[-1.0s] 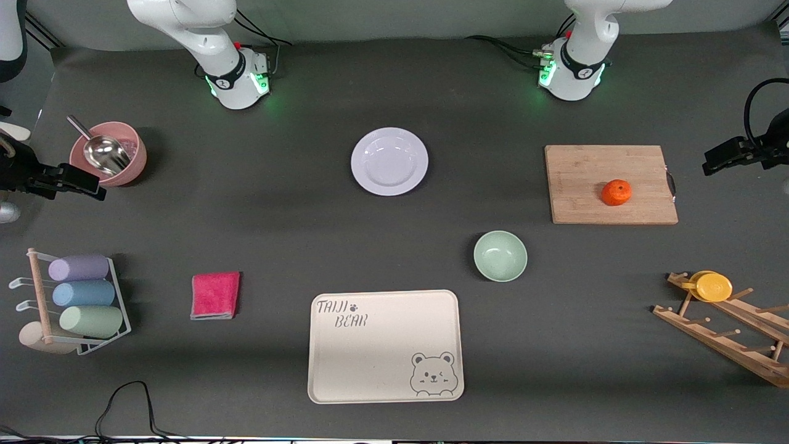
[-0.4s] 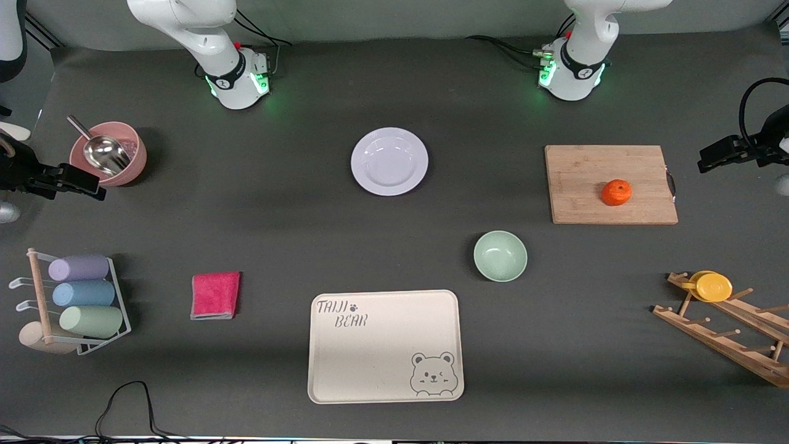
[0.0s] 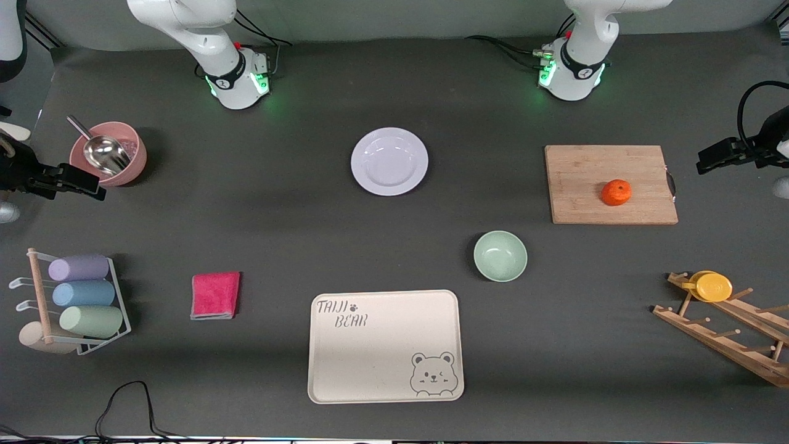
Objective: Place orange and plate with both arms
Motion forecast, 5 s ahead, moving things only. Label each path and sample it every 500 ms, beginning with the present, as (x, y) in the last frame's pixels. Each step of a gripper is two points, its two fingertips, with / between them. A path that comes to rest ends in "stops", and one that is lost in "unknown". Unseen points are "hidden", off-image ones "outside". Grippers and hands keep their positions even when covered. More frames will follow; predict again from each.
orange: (616, 192) (616, 192) (616, 192) (616, 192) (616, 192) (616, 192) (617, 193) (621, 193) (625, 194) (641, 188) (678, 168)
robot's left gripper: (701, 169)/(755, 163) (723, 146)/(779, 137) (719, 106)/(770, 97) (671, 128)/(717, 122) (623, 167)/(660, 164) (607, 181)/(641, 178) (606, 193)/(639, 190) (608, 197)/(640, 193) (613, 197)/(637, 194) (621, 195)/(645, 192) (669, 170)/(699, 166)
robot's right gripper: (57, 194)/(102, 196) (56, 194)/(102, 196) (57, 194)/(102, 196) (57, 194)/(102, 196) (57, 194)/(102, 196) (78, 188)/(122, 188) (91, 178)/(133, 177) (139, 161)/(181, 165) (214, 139)/(254, 142) (231, 128)/(262, 127) (241, 131)/(261, 122)

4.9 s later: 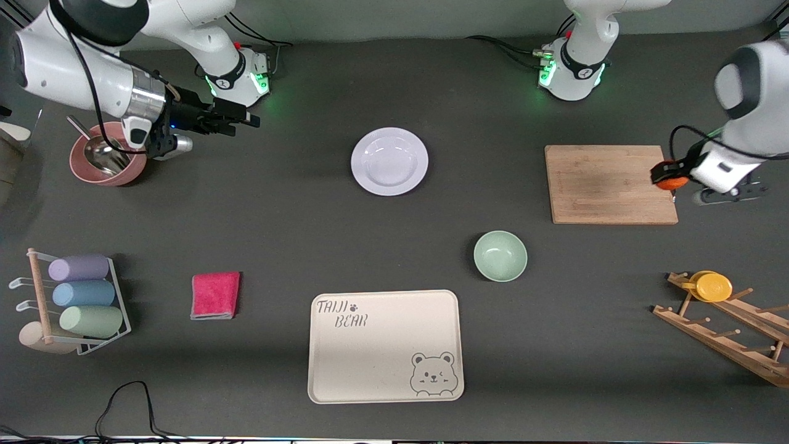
orange: (671, 175) (696, 149) (633, 154) (526, 176) hidden hidden hidden hidden hidden hidden (393, 160)
robot's left gripper: (653, 181)/(681, 177) (686, 144)/(723, 141) (622, 157)/(659, 153) (510, 188)/(541, 178) (435, 189)/(463, 177) (406, 186)/(430, 175) (389, 177)/(410, 168) (385, 175)/(405, 166) (381, 176)/(408, 163) (397, 187)/(426, 173) (474, 212)/(512, 200)
robot's right gripper: (235, 132)/(258, 124) (262, 128)/(274, 114) (285, 142)/(291, 123) (299, 159)/(302, 141) (302, 168)/(305, 155) (302, 171)/(306, 161) (304, 170)/(307, 164) (305, 170)/(307, 165) (305, 170)/(308, 164) (305, 170)/(308, 164) (312, 171)/(315, 166)

